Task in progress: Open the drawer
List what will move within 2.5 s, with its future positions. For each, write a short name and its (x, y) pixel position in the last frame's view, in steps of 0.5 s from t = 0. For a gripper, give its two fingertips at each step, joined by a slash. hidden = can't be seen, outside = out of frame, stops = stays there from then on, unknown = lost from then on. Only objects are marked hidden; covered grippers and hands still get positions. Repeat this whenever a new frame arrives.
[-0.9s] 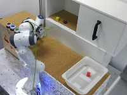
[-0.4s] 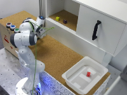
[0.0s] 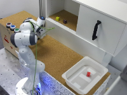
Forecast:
wooden drawer: (25, 34) (25, 34) (25, 35) (27, 36) (29, 38) (30, 39)
gripper: (37, 36)/(36, 35) (37, 36)/(36, 35) (38, 36)/(37, 35) (40, 38)/(39, 36) (43, 39)/(42, 38) (44, 40)/(43, 38)

